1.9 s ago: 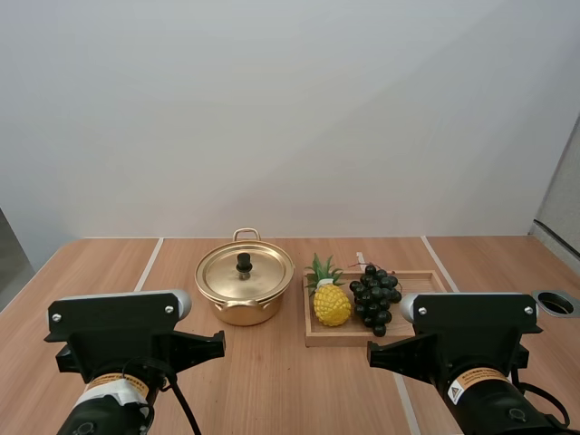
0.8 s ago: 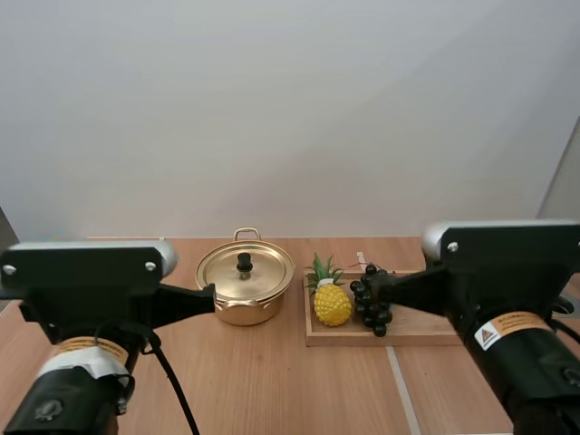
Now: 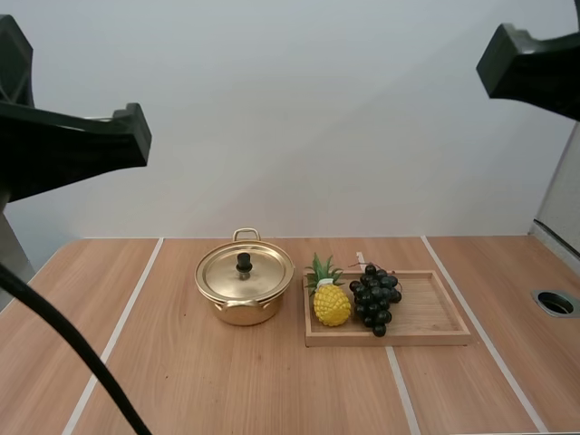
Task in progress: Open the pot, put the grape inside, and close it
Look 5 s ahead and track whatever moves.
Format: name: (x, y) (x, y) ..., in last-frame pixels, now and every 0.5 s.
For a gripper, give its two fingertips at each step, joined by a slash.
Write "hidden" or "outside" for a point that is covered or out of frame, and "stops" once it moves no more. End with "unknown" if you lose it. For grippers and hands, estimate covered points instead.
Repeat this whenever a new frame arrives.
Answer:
robot's left gripper: (4, 35)/(4, 35) outside outside outside (140, 65)/(197, 93) (204, 169)/(238, 193) (231, 225)/(256, 247) (233, 225)/(256, 245) (236, 240)/(257, 259) (240, 248)/(260, 269) (240, 252)/(260, 272)
robot's right gripper: outside outside outside outside (432, 18)/(506, 14) (393, 98)/(455, 85) (390, 108)/(450, 95) (390, 109)/(450, 96) (390, 110)/(450, 96) (390, 111)/(449, 97) (389, 115)/(448, 101)

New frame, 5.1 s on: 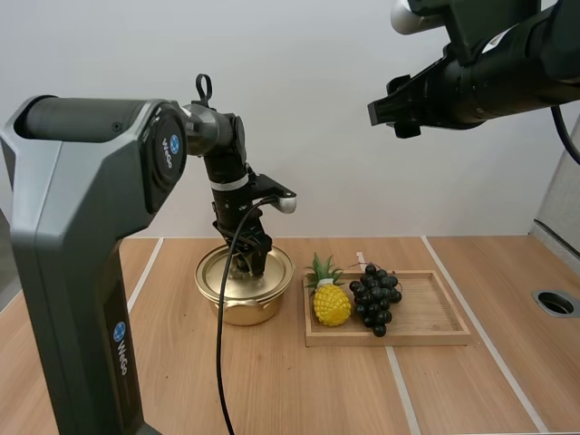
gold pot lid with black knob: (245, 271) (241, 227) (237, 183) (208, 36) hidden hidden hidden hidden hidden hidden hidden
robot's left gripper: (241, 252)/(260, 272) (247, 257)/(256, 265) (248, 190)/(257, 198) outside/(233, 1) outside outside outside outside outside stops
robot's right gripper: (389, 115)/(448, 101) (389, 115)/(448, 101) (389, 115)/(448, 101) (389, 120)/(447, 106) (374, 179)/(424, 169) (362, 234)/(404, 231) (356, 259)/(397, 262) (356, 274)/(394, 278) (360, 286)/(398, 290) (359, 290)/(397, 294) (358, 292)/(393, 297)

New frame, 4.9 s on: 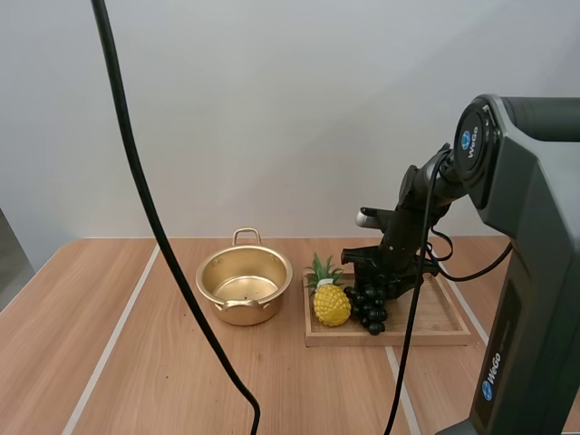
bunch of dark grapes: (371, 298) (372, 295) (379, 252) (371, 178) (292, 160) (253, 193) (239, 227) (244, 250) (245, 266) (250, 275) (247, 281)
robot's right gripper: (357, 292)/(395, 297) (364, 286)/(389, 289) (373, 239)/(396, 240) (370, 168)/(394, 165) (287, 138)/(309, 132) (229, 190)/(248, 181) (231, 220)/(248, 210) (235, 241)/(250, 231) (240, 265)/(254, 255) (248, 277)/(261, 266) (247, 290)/(260, 279)

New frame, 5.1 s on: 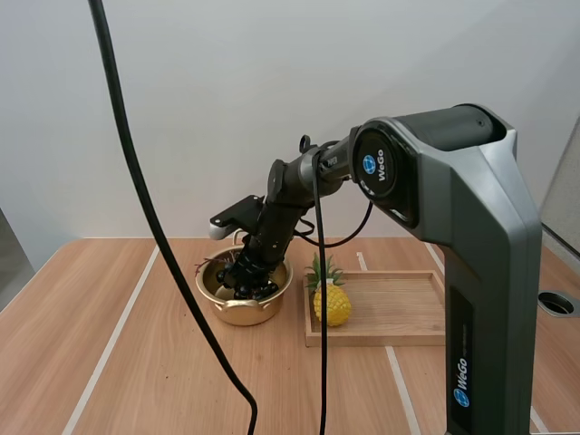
gold pot lid with black knob: hidden hidden hidden hidden hidden hidden hidden hidden hidden (161, 34) (196, 161)
robot's left gripper: outside outside outside outside outside outside outside outside outside outside/(185, 14) (207, 138)/(218, 155)
robot's right gripper: (247, 290)/(260, 280) (242, 297)/(263, 280) (238, 291)/(264, 271) (235, 229)/(264, 207) (252, 156)/(293, 132) (331, 100)/(387, 60) (392, 91)/(392, 90) (411, 172)/(411, 172) (408, 190)/(408, 190) (403, 192)/(403, 192) (402, 192)/(402, 192)

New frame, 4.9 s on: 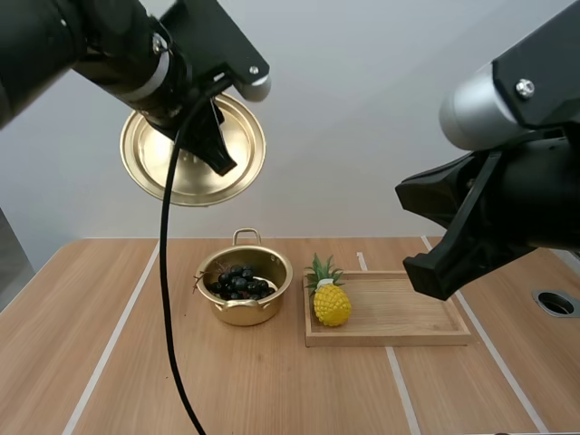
gold pot lid with black knob: (193, 148) (208, 213) (228, 228) (245, 245) (237, 244) (237, 253) (244, 261) (245, 266) (246, 270) stops
robot's left gripper: (202, 118)/(215, 135) (223, 191)/(230, 205) (243, 211)/(248, 223) (257, 229)/(261, 239) (249, 228)/(253, 237) (250, 238)/(254, 247) (255, 245)/(260, 254) (255, 252)/(260, 261) (257, 257)/(262, 266) (257, 258)/(262, 267) (255, 256)/(263, 272)

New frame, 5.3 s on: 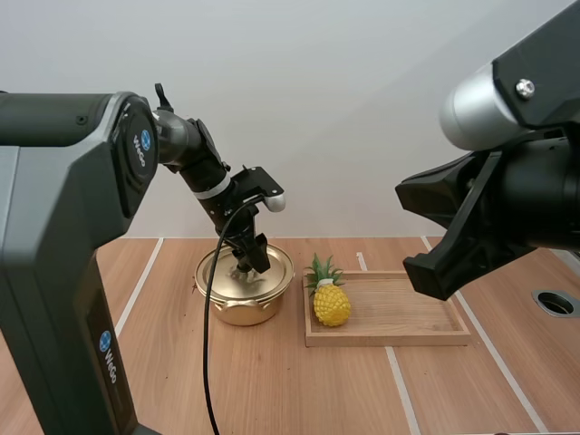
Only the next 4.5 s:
robot's left gripper: (253, 247)/(267, 270) (250, 155)/(268, 183) (218, 29)/(257, 67) outside outside (14, 1)/(14, 1) (68, 102)/(68, 102) (142, 213)/(142, 213) (171, 288)/(171, 288) (170, 310)/(170, 310)
robot's right gripper: (402, 192)/(402, 192) (402, 192)/(402, 192) (424, 186)/(424, 186) (506, 131)/(506, 131) (520, 121)/(520, 121) (542, 96)/(542, 96) (508, 144)/(508, 144) (452, 234)/(452, 234) (427, 307)/(427, 307) (423, 326)/(423, 326)

